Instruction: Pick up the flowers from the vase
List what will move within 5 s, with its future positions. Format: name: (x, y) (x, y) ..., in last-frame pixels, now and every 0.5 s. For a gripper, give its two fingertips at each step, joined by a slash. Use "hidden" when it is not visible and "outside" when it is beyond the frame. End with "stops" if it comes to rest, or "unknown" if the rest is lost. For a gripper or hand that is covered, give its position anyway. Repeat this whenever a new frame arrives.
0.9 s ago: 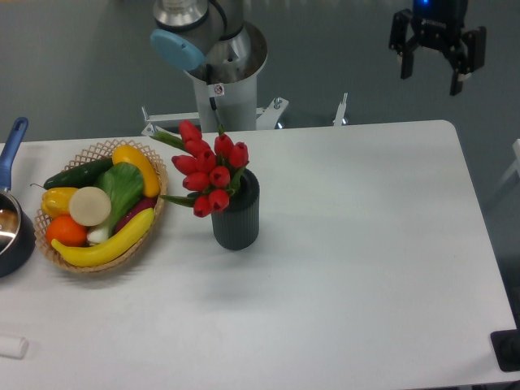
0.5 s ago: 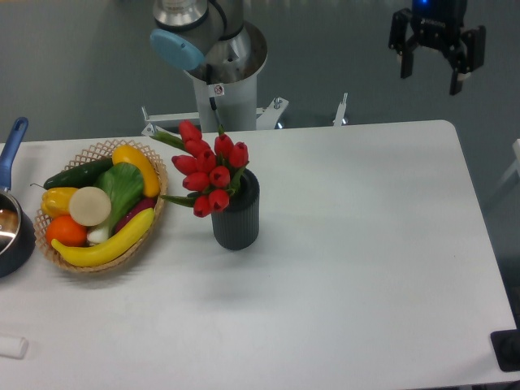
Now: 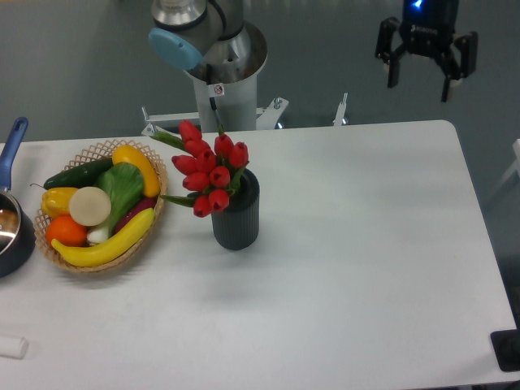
gripper: (443, 97)/(394, 84) (419, 118)/(366, 109) (376, 141)/(327, 128) (329, 163)/(284, 144) (297, 165)/(255, 143) (272, 166)/(233, 142) (257, 171)/(223, 145) (247, 178)/(215, 150) (238, 183)/(205, 153) (231, 185)/(207, 163) (226, 183)/(211, 169)

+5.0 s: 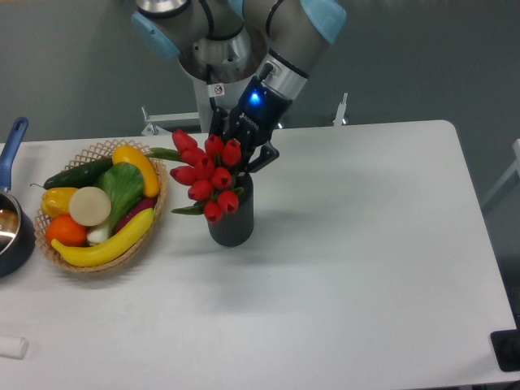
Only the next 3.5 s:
red tulip bouquet: (208, 179) (217, 174) (224, 162) (228, 148) (237, 132) (254, 113) (294, 95) (361, 101)
gripper: (226, 183)/(211, 169) (236, 178)/(217, 164) (241, 167)/(220, 153) (240, 154)/(218, 139) (249, 138)/(224, 125) (260, 125)/(234, 111) (294, 104)/(265, 91) (365, 110)/(335, 100)

